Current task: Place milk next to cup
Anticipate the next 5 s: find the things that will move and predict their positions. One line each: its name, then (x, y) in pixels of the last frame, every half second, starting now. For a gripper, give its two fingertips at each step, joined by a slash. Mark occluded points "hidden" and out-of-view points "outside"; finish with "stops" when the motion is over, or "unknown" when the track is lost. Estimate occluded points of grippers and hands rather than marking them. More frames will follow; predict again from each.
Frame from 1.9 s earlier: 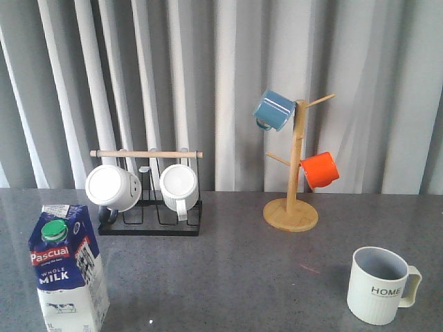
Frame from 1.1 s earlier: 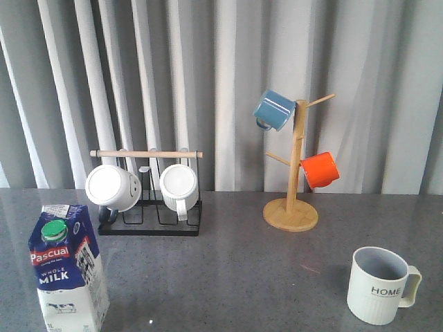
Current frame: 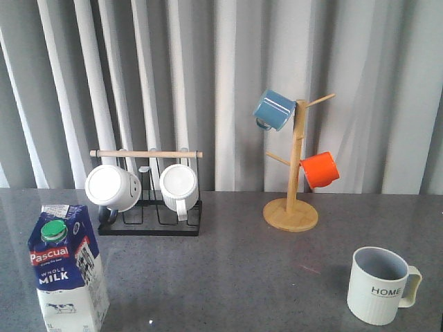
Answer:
white HOME mug: (381, 286) (381, 286) (381, 286) (381, 286) (381, 286) (381, 286) (381, 286) (375, 283) (318, 272) (253, 270) (251, 283)
robot's left gripper: outside outside/(6, 217) stops
robot's right gripper: outside outside outside outside (438, 293)/outside (431, 301)/outside (424, 286)/outside (416, 277)/(429, 277) (341, 251)/(343, 251) (282, 263)/(284, 263) (272, 270)/(284, 269)

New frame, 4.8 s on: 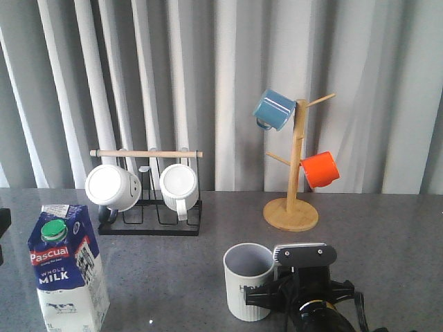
blue and white milk carton: (69, 271) (69, 271) (69, 271) (69, 271) (69, 271) (69, 271) (69, 271) (69, 271) (67, 270) (66, 269) (70, 249)
robot's left gripper: outside/(3, 217) outside/(3, 217) outside/(3, 217) outside/(3, 217) outside/(3, 217) outside/(0, 207) outside/(45, 187) (38, 233)/(82, 226) (48, 233)/(81, 228) (54, 232)/(76, 228) (52, 214)/(74, 211)
robot's right gripper: (281, 268)/(285, 268) (280, 283)/(298, 280) (321, 234)/(343, 225) (435, 169)/(436, 169) (439, 170)/(439, 170) stops

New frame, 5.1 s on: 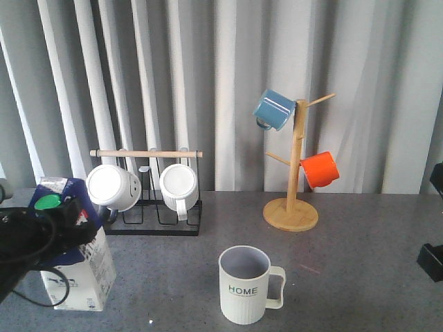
blue and white milk carton: (71, 244) (143, 234) (184, 246) (189, 255) stops
robot's left gripper: (57, 206)/(80, 203) (144, 197)/(167, 194) (180, 217)/(202, 215) (180, 218)/(201, 214) (181, 218)/(203, 215) (180, 228)/(220, 224) (159, 153)/(188, 148) (169, 112)/(169, 112) (241, 242)/(241, 242) outside outside

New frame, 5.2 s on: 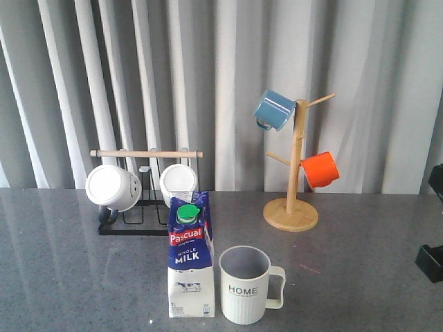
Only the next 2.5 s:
robot's right gripper: (437, 173)/(437, 173) (436, 174)/(436, 174) (436, 174)/(436, 174) outside outside outside

